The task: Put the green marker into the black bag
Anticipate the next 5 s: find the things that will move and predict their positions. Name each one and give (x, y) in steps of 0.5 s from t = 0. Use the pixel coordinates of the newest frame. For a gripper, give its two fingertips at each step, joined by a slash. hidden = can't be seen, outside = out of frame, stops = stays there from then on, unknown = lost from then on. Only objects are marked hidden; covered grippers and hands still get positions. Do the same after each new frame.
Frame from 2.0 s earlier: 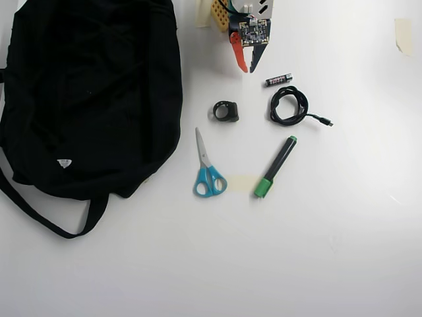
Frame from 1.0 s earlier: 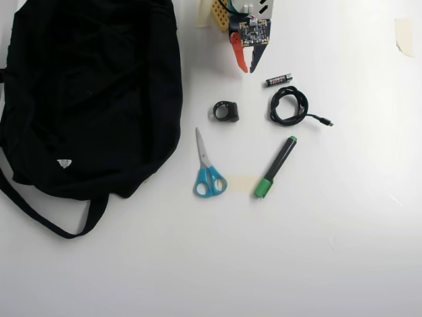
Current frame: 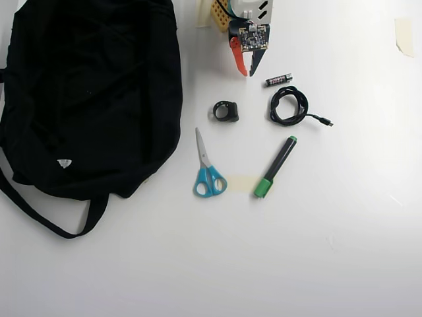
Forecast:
gripper: (250, 78)/(250, 78) (257, 85)/(257, 85) (266, 78)/(266, 78) (275, 82)/(274, 82) (280, 136)/(280, 136) (276, 185)/(276, 185) (271, 193)/(271, 193) (264, 170)/(264, 170) (275, 140)/(275, 140) (271, 123)/(271, 123) (274, 122)/(274, 122)

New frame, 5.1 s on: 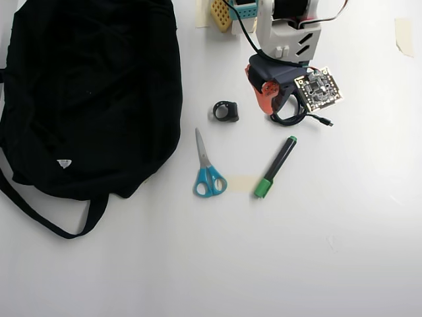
gripper: (275, 121)/(275, 121) (301, 120)/(301, 120) (302, 108)/(302, 108) (307, 121)/(299, 126) (308, 130)/(294, 138) (310, 140)/(296, 148) (310, 149)/(296, 156) (311, 159)/(298, 167) (304, 163)/(286, 173) (294, 164)/(276, 173) (292, 163)/(274, 173)

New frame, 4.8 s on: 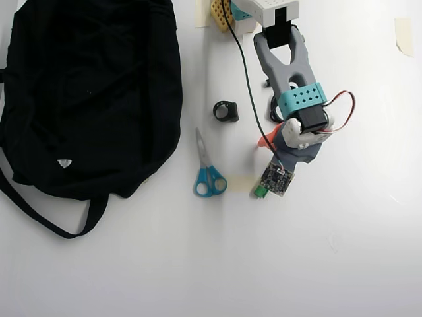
green marker: (276, 167) (276, 167) (276, 167) (276, 167) (276, 167) (279, 168) (284, 171) (285, 170) (295, 164) (311, 167) (298, 148)
gripper: (292, 163)/(274, 172) (292, 163)/(274, 172) (295, 162)/(277, 172) (296, 164)/(287, 169) (297, 164)/(287, 169) (298, 164)/(291, 167) (296, 162)/(293, 164) (297, 162)/(293, 164) (307, 155)/(303, 158) (319, 157)/(316, 160) (298, 150)/(294, 154)

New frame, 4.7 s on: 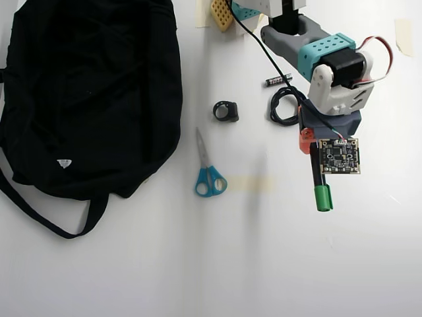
green marker: (318, 168) (285, 134) (252, 100) (209, 64) (132, 32) (92, 34) (102, 61) (106, 72) stops
gripper: (323, 156)/(320, 160) (279, 130)/(275, 133) (266, 77)/(262, 80) (224, 68)/(219, 69) (146, 34)/(141, 31) (105, 45)/(101, 42) (128, 65)/(127, 64) (236, 85)/(236, 85) (243, 81)/(243, 81) (248, 77)/(248, 77) (246, 76)/(245, 76)

